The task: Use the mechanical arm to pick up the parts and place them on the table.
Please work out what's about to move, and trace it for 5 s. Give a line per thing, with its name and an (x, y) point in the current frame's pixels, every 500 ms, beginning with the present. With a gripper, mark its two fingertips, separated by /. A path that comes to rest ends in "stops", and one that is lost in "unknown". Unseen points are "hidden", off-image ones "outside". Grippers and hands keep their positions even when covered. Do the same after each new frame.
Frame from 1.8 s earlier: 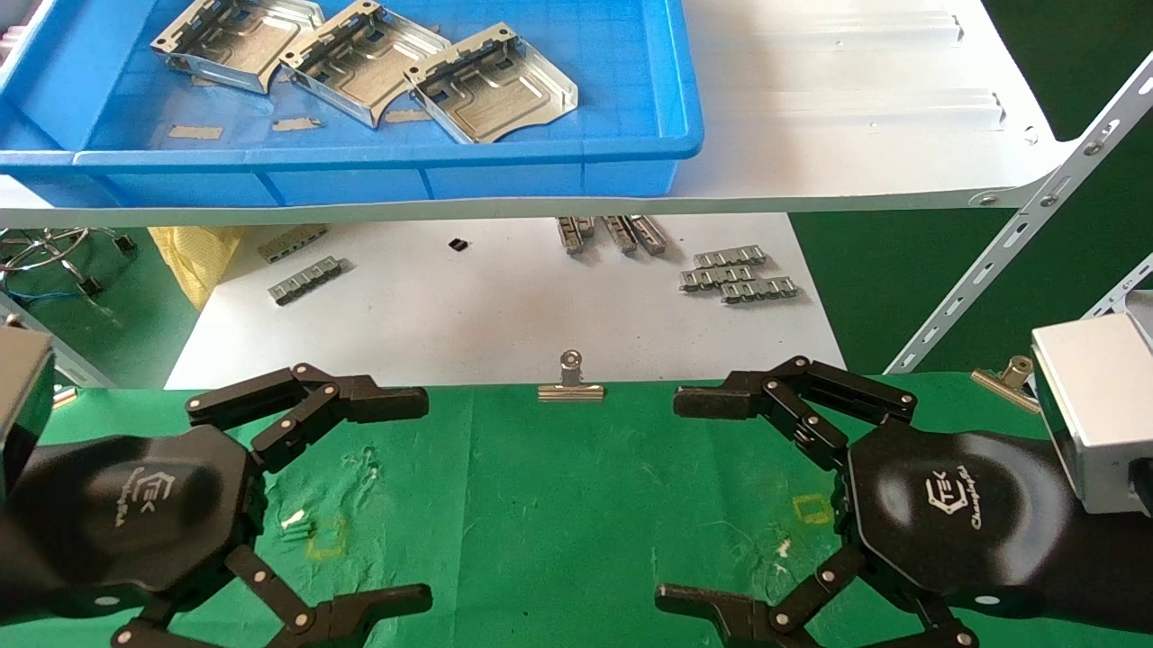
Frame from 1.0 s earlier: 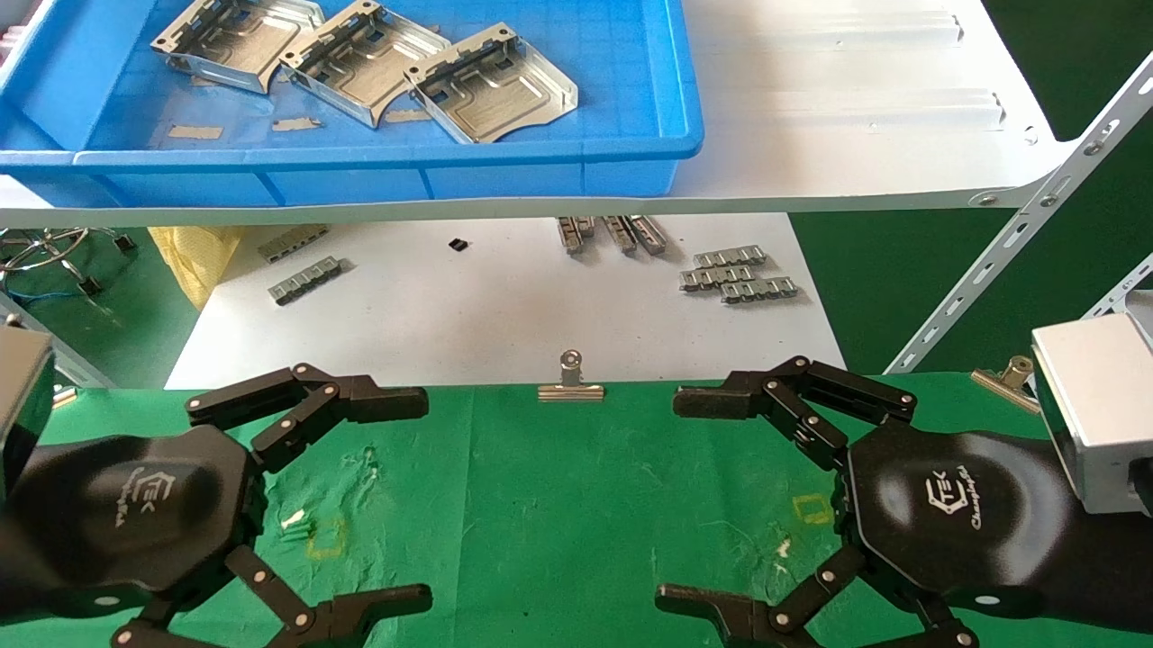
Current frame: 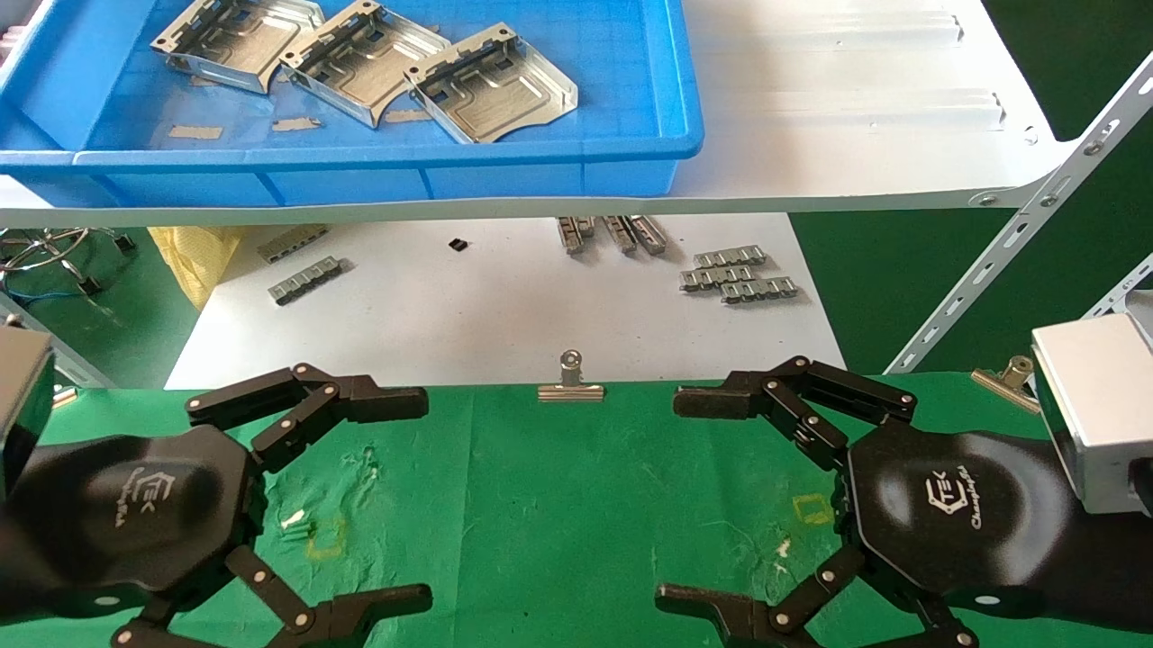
stamped metal bracket: (366, 61) (366, 61) (366, 61) (366, 61) (366, 61) (366, 61) (366, 61) (366, 61) (366, 61) (367, 58) (356, 14)
robot's left gripper: (407, 590)/(406, 428) (407, 590)/(406, 428) (407, 590)/(406, 428) (407, 590)/(406, 428) (412, 573)/(410, 410) (436, 231)/(398, 129) (390, 26)/outside (377, 47)/(314, 6) (354, 50)/(298, 15) (338, 41)/(306, 21) outside
robot's right gripper: (667, 602)/(676, 406) (666, 600)/(674, 408) (654, 579)/(663, 420) (638, 532)/(644, 453) (635, 500)/(637, 481) stops

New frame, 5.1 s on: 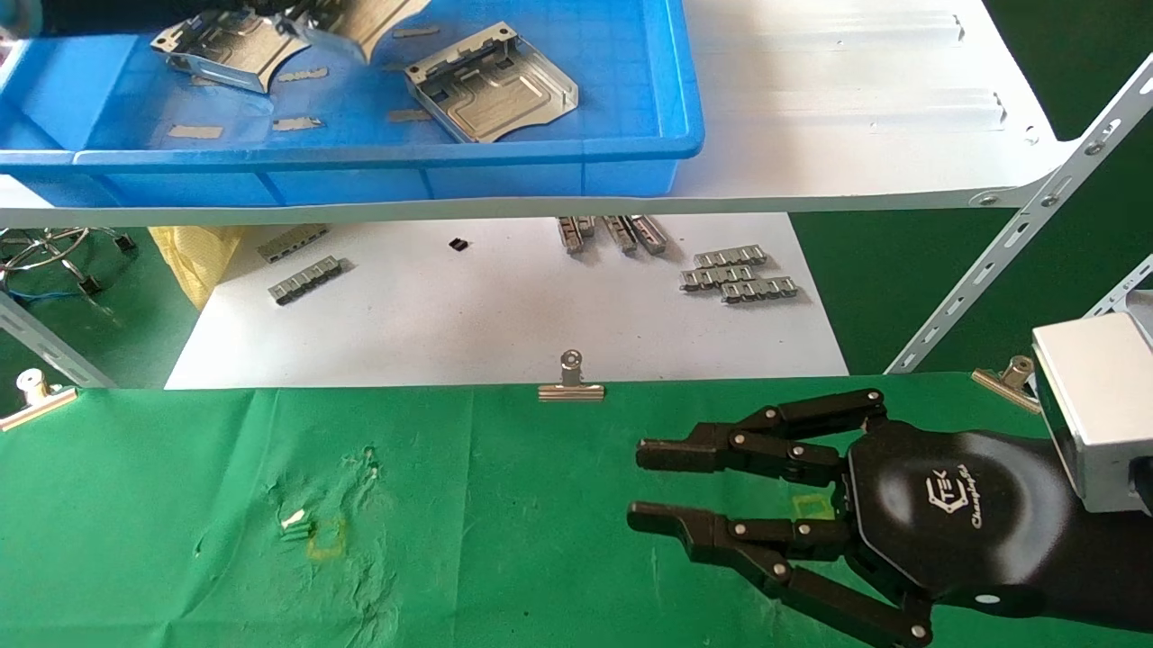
stamped metal bracket: (353, 4) (438, 38) (387, 222) (336, 406) (315, 528) (317, 550) (322, 544) stops
robot's left gripper: outside outside (403, 88)/(398, 71) (354, 342)/(355, 327) (326, 488)/(329, 476) (336, 504)/(339, 495) (327, 497)/(330, 483) (320, 454)/(318, 411) (318, 457)/(308, 383) (356, 466)/(342, 376) (388, 473)/(373, 373)
robot's right gripper: (635, 509)/(638, 473) (642, 550)/(650, 439) (660, 590)/(668, 414) (667, 602)/(675, 406) stops

